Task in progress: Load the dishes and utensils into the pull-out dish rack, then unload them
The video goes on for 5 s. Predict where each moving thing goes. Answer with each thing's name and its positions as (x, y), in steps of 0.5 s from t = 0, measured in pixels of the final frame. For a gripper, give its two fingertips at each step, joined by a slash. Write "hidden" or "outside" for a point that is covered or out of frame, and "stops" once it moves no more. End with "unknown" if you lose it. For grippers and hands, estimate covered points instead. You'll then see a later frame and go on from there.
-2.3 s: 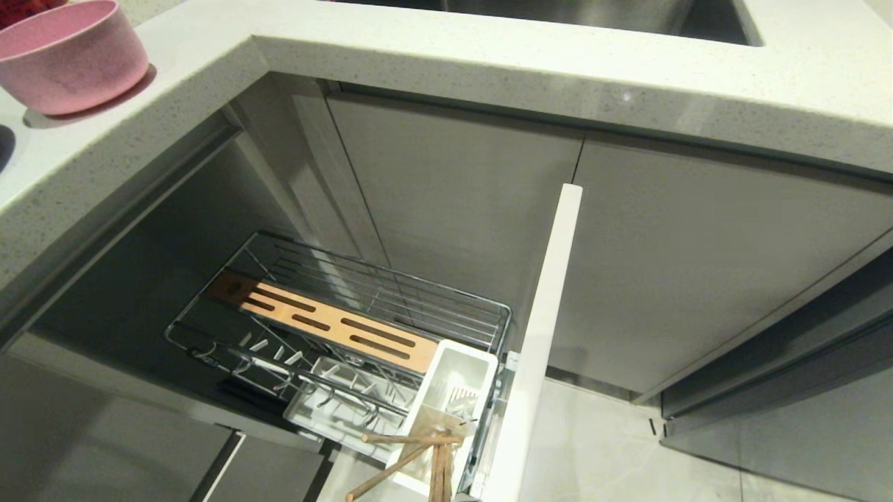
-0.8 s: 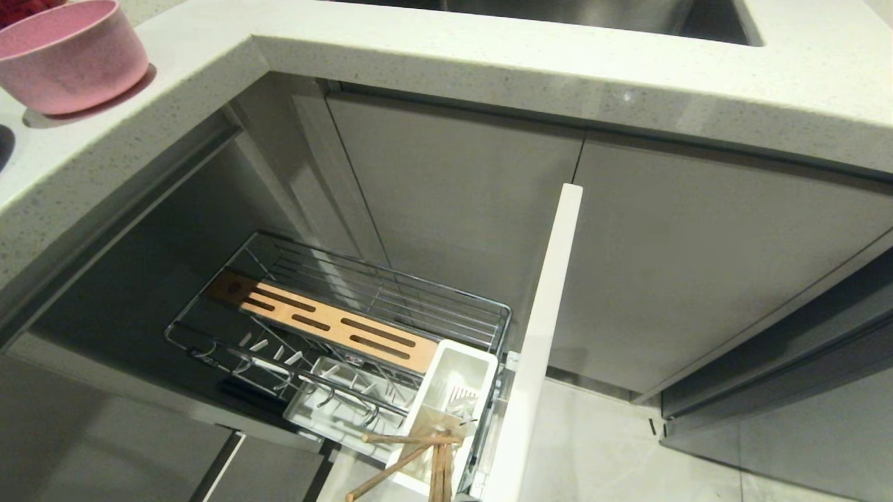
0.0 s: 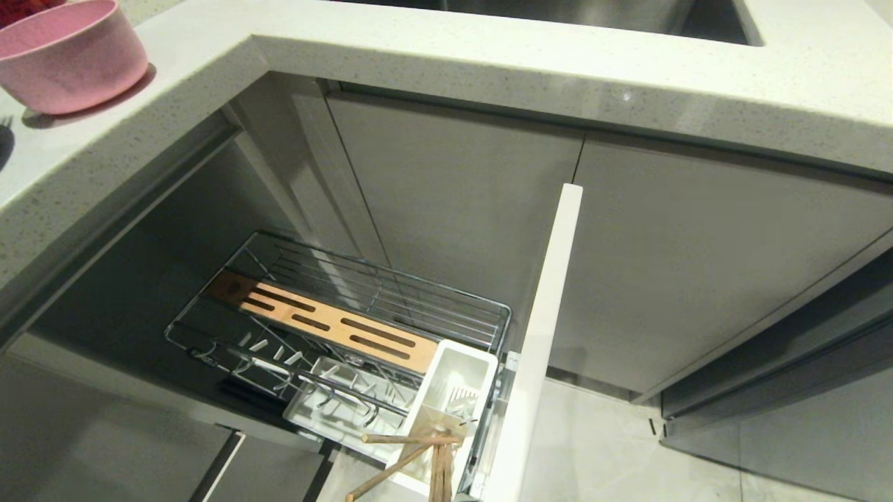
metal fork: (3, 123) (94, 206) (186, 289) (265, 361) (331, 403) (375, 418) (391, 418) (407, 417) (417, 417) (421, 416) (424, 414)
robot's left gripper: outside (49, 101)/(50, 100) (241, 293)/(243, 293) (310, 375)/(312, 375) (363, 422)/(365, 422) (399, 441)/(401, 441) (419, 432)/(421, 432) (430, 428)/(432, 428) (433, 427)/(435, 427) (425, 424)/(445, 424) (406, 423)/(466, 421)

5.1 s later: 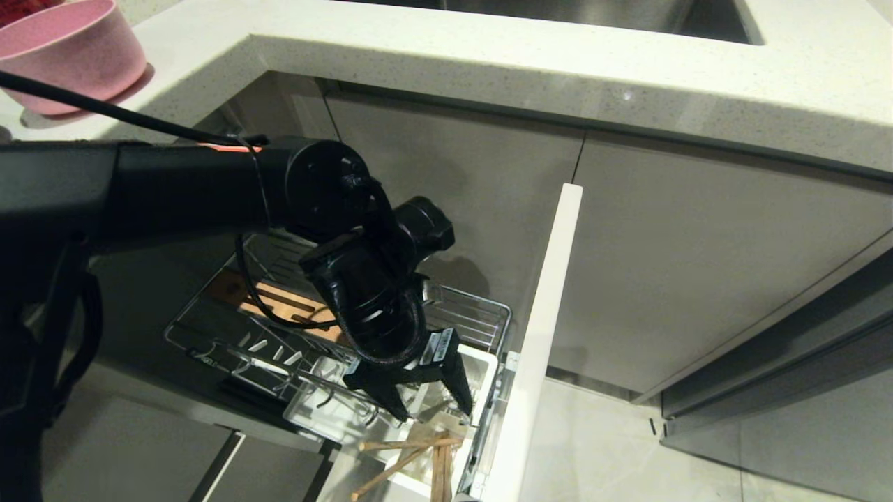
pink bowl: (67, 56) (67, 56) (67, 56) (67, 56) (67, 56) (67, 55) (66, 54) (62, 48) (20, 11) hidden hidden
robot's left gripper: (405, 421)/(468, 420) (386, 385)/(435, 382) (341, 309)/(343, 308) (125, 115)/(127, 114) outside outside (77, 16)/(190, 33) (138, 29)/(155, 32) outside outside outside

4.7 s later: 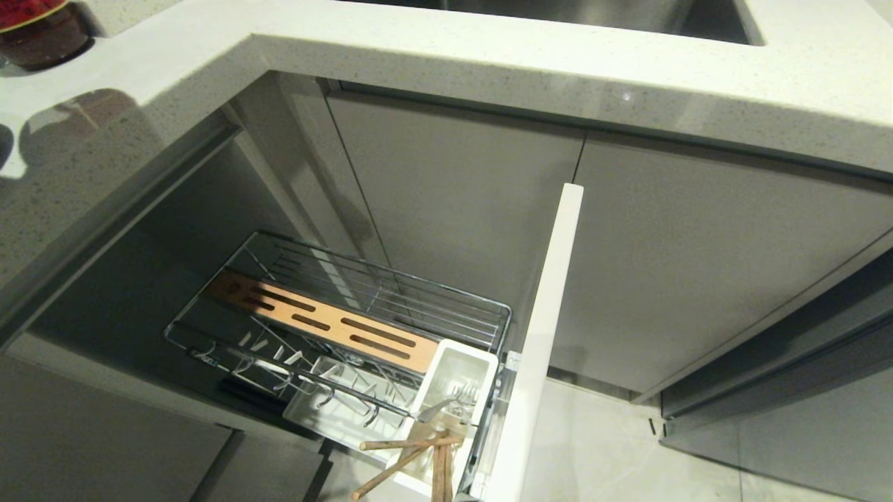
pink bowl: hidden (126, 107) (205, 158) (291, 213) (365, 255) (400, 265) (410, 273) (412, 280) (415, 278) (417, 278) (416, 287)
robot's left gripper: outside (125, 1)/outside (242, 141)/(241, 137) (313, 175)/(313, 171) (375, 216)/(375, 213) (404, 225)/(405, 223) (415, 240)/(416, 238) (417, 243)/(417, 240) (413, 235)/(413, 232) (416, 241)/(416, 239) (418, 253)/(418, 251)

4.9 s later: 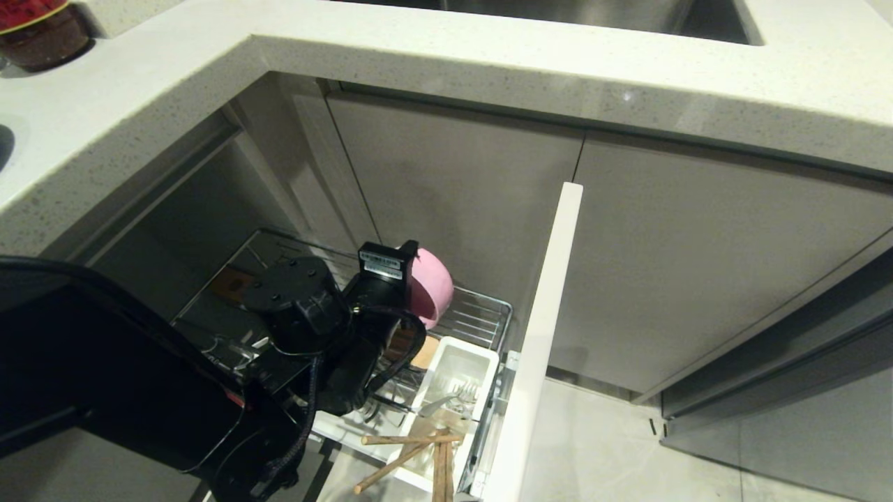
robot's left gripper: (418, 251)/(418, 249) (419, 261)/(419, 259) (408, 284)/(415, 251) (383, 307)/(402, 250) (335, 296)/(351, 265) (288, 174)/(290, 173) (95, 20)/(98, 20) outside outside outside/(34, 82) outside/(71, 101)

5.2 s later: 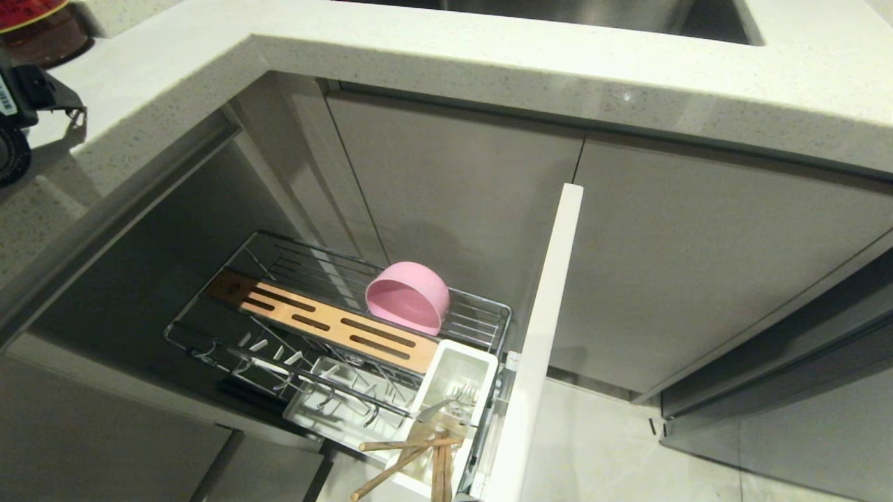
blue plate: (3, 145) (3, 145) (2, 145) hidden hidden hidden (78, 38) (138, 75) (198, 112) (249, 149) (300, 222)
robot's left gripper: outside/(76, 102) outside/(40, 111) outside/(3, 108) outside outside outside outside outside outside outside (277, 118)/(278, 115)

